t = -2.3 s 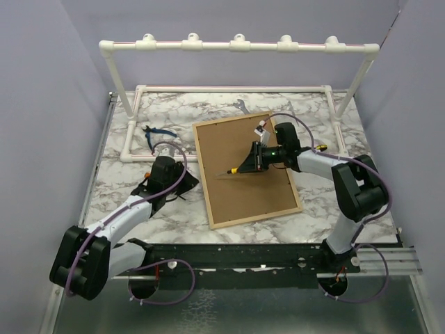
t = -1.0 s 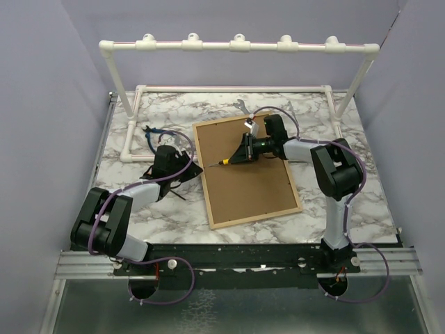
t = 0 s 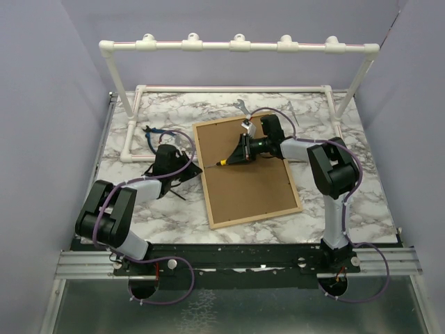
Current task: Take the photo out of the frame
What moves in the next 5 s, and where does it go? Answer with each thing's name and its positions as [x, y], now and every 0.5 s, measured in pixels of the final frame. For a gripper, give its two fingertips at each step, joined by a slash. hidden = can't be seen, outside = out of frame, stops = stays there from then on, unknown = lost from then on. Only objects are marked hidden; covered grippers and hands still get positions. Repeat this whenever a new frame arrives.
yellow-handled screwdriver: [222, 163] [222, 162] [221, 161] [218, 160] [215, 159] hidden hidden [253, 160] [257, 160] stops
robot's left gripper: [202, 170]/[202, 170] [202, 169]/[202, 169] [202, 169]/[202, 169] [202, 168]/[202, 168] [206, 168]/[206, 168] [208, 169]/[208, 169] [208, 170]/[208, 170] [203, 179]/[204, 179] [197, 169]/[209, 164] [198, 166]/[210, 161] [207, 162]/[208, 162]
robot's right gripper: [226, 164]/[228, 164] [225, 163]/[227, 164] [224, 163]/[226, 164] [219, 161]/[221, 161] [215, 162]/[218, 161] [211, 166]/[214, 165] [211, 168]/[214, 167] [237, 165]/[240, 164] [259, 161]/[262, 161] stops

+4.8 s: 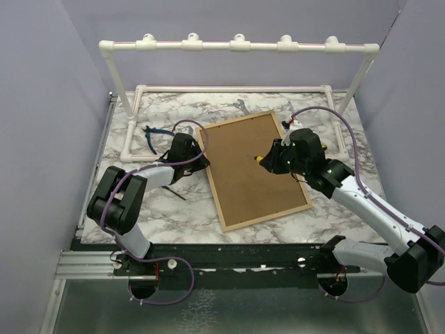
wooden picture frame: [251, 168] [252, 174] [254, 181] stops
yellow-handled screwdriver: [261, 160] [252, 156] [243, 152] [235, 145] [232, 145] stops
robot's left gripper: [205, 163]/[208, 162] [207, 164]/[208, 163] [210, 168]/[214, 168] [204, 168]/[212, 166] [205, 149]/[208, 148] [209, 147]/[211, 146] [208, 148]/[211, 147] [207, 145]/[209, 144] stops
robot's right gripper: [262, 162]/[265, 162] [251, 169]/[254, 169] [239, 152]/[240, 153] [238, 147]/[240, 148] [236, 146]/[237, 147] stops

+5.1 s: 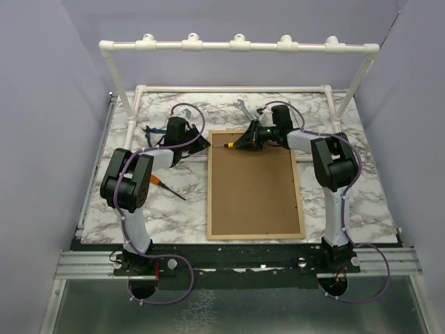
yellow-handled screwdriver: [230, 145] [230, 144] [229, 142] [222, 139] [218, 139] [216, 140] [221, 141] [241, 149] [273, 167] [292, 175] [291, 180]
robot's left gripper: [210, 144]/[210, 144] [210, 144]/[211, 144] [210, 144]/[211, 144] [209, 147]/[210, 146] [209, 147]/[210, 147] [209, 147]/[210, 147] [209, 148]/[209, 147] [206, 150]/[207, 150] [198, 144]/[213, 141] [191, 169]/[211, 164] [188, 191]/[205, 183]
robot's right gripper: [233, 147]/[234, 148] [233, 146]/[234, 147] [231, 141]/[232, 143] [220, 138]/[223, 139] [214, 140]/[217, 140] [212, 140]/[215, 140] [212, 141]/[215, 141] [243, 135]/[246, 135] [271, 168]/[274, 167] [294, 172]/[298, 173] [291, 179]/[294, 180]

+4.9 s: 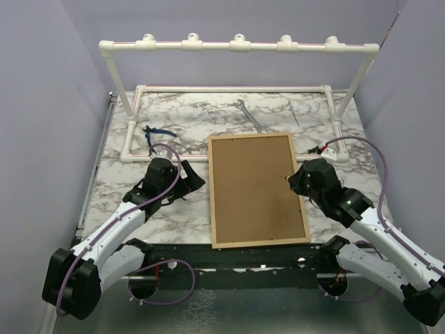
yellow-handled screwdriver: [291, 180] [291, 180] [290, 180] [290, 180] [287, 182] [268, 179] [264, 178] [260, 177] [257, 176] [258, 175] [259, 173]
robot's left gripper: [187, 190]/[204, 182] [202, 201]/[217, 198] [208, 203]/[217, 201] [205, 190]/[208, 189] [193, 183]/[200, 180] [223, 178]/[235, 180] [249, 188]/[255, 195] [256, 190]/[256, 191] [262, 184]/[262, 184] [262, 179]/[263, 179] [266, 183]/[266, 183]
robot's right gripper: [291, 178]/[295, 179] [291, 179]/[294, 180] [290, 180]/[293, 180] [291, 179]/[294, 180] [288, 182]/[291, 182] [269, 178]/[272, 179] [256, 184]/[259, 184] [253, 185]/[259, 184] [254, 182]/[261, 177] [254, 174]/[260, 171] [255, 167]/[263, 165]

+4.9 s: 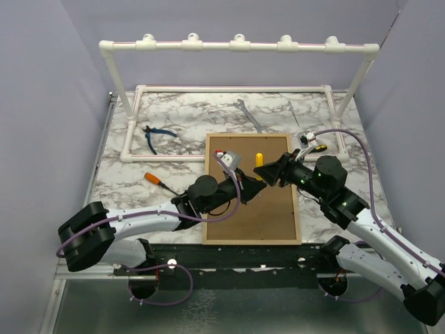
yellow-handled screwdriver: [259, 173] [260, 174] [263, 176] [253, 177] [247, 178] [243, 180] [239, 181] [239, 182] [241, 181] [245, 178] [249, 175]
robot's left gripper: [265, 183]/[265, 183] [266, 184]/[266, 184] [247, 171]/[263, 177] [229, 164]/[244, 158] [237, 174]/[246, 169] [242, 174]/[245, 173] [230, 174]/[232, 173] [230, 175]/[231, 174] [227, 174]/[229, 173] [232, 170]/[233, 168] [235, 164]/[236, 162]
robot's right gripper: [255, 168]/[263, 165] [256, 169]/[260, 167] [262, 173]/[263, 172] [247, 181]/[248, 180] [243, 178]/[243, 176] [244, 181]/[245, 178] [248, 192]/[258, 173] [245, 194]/[252, 180] [248, 198]/[255, 184] [254, 194]/[258, 183] [260, 190]/[263, 182]

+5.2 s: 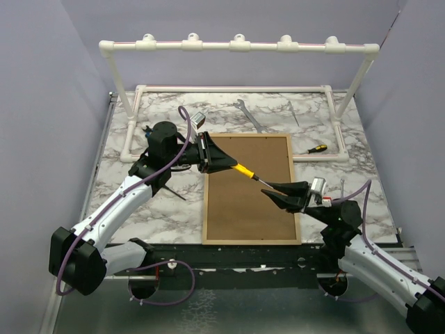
yellow-handled screwdriver: [250, 174] [249, 173] [242, 172] [230, 172] [229, 174] [234, 176] [235, 177] [234, 177] [236, 180] [246, 194] [263, 210]
robot's left gripper: [236, 163]/[237, 162] [236, 163]/[236, 162] [233, 168]/[238, 159] [226, 174]/[231, 173] [227, 173]/[230, 173] [229, 176]/[231, 175] [230, 178]/[230, 178] [229, 181]/[230, 181] [229, 180]/[230, 180] [246, 201]/[248, 201] [261, 215]/[263, 215]
robot's right gripper: [262, 188]/[264, 183] [263, 183]/[263, 183] [256, 173]/[256, 173] [243, 178]/[243, 178] [244, 182]/[244, 182] [250, 186]/[250, 186] [250, 186]/[250, 186] [250, 184]/[250, 184] [255, 176]/[259, 173] [278, 167]/[294, 169] [287, 184]/[302, 192]

